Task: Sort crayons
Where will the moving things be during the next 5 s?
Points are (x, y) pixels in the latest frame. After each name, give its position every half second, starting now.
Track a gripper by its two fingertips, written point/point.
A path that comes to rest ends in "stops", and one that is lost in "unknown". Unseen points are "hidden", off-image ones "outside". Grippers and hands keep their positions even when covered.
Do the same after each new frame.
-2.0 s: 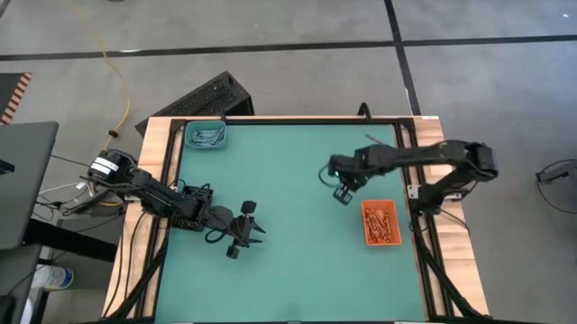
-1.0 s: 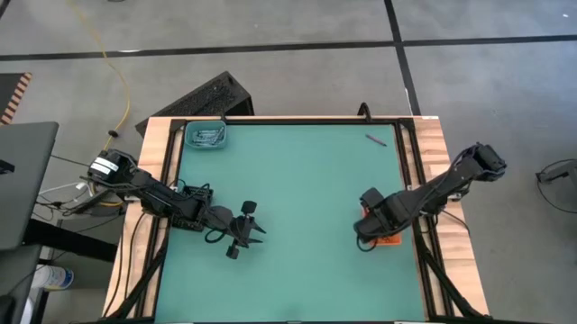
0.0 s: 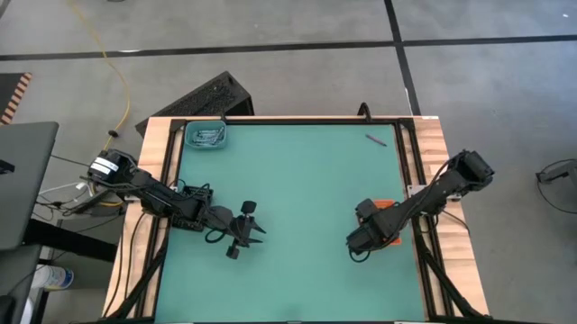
purple crayon: (376, 140) (376, 140) (376, 140) (376, 140) (376, 140) (376, 140) (375, 142) (366, 143) (339, 152) (303, 176) (298, 183)
robot's left gripper: (266, 234)/(263, 241) (266, 234)/(263, 241) (265, 234)/(263, 241) (264, 233)/(262, 241) (265, 231)/(263, 239) (265, 230)/(263, 237) (265, 229)/(263, 237) (268, 227)/(266, 235) (279, 198)/(279, 206) (287, 177)/(287, 186) (290, 173)/(290, 181)
robot's right gripper: (374, 225)/(380, 221) (366, 218)/(373, 213) (345, 175)/(351, 169) (370, 147)/(377, 142) (373, 145)/(380, 141) (370, 138)/(376, 133) (373, 145)/(374, 143) (365, 143)/(365, 143) (341, 147)/(341, 147) (303, 176)/(303, 176) (296, 183)/(296, 183)

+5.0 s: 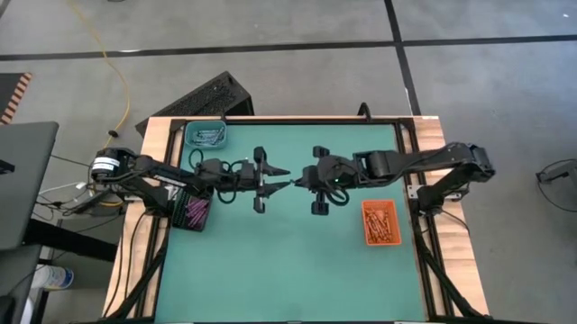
purple crayon: (298, 183) (298, 185) (297, 187) (274, 197) (237, 210) hidden (196, 214) stops
robot's left gripper: (290, 173)/(290, 181) (293, 181)/(293, 189) (293, 185)/(293, 187) (292, 194)/(292, 194) (253, 206)/(253, 206) (217, 201)/(217, 201) (200, 206)/(200, 206) (199, 208)/(199, 208) (198, 206)/(200, 209) (201, 222)/(201, 226) (225, 228)/(225, 233)
robot's right gripper: (296, 183)/(296, 183) (292, 185)/(292, 185) (292, 186)/(292, 186) (297, 190)/(297, 187) (329, 202)/(330, 196) (343, 216)/(344, 209) (343, 219)/(344, 213) (342, 218)/(343, 212) (342, 218)/(343, 212) (344, 221)/(345, 215) (352, 234)/(353, 227)

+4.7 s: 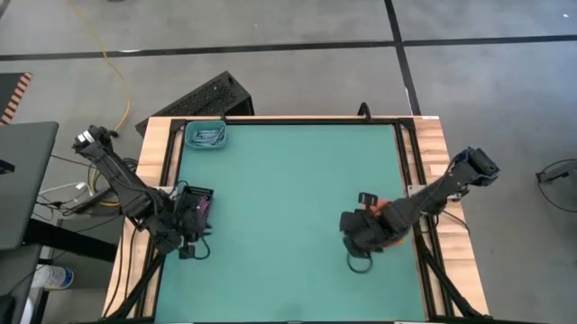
robot's left gripper: (211, 229)/(211, 234) (232, 228)/(231, 233) (249, 215)/(248, 220) (252, 195)/(251, 199) (241, 184)/(241, 189) (230, 181)/(230, 185) (228, 185)/(228, 189) (228, 195)/(227, 200) stops
robot's right gripper: (351, 228)/(352, 221) (350, 225)/(351, 219) (340, 196)/(342, 190) (344, 174)/(346, 168) (354, 167)/(355, 162) (359, 166)/(361, 161) (356, 180)/(357, 175) (356, 195)/(356, 189) (357, 203)/(356, 197) stops

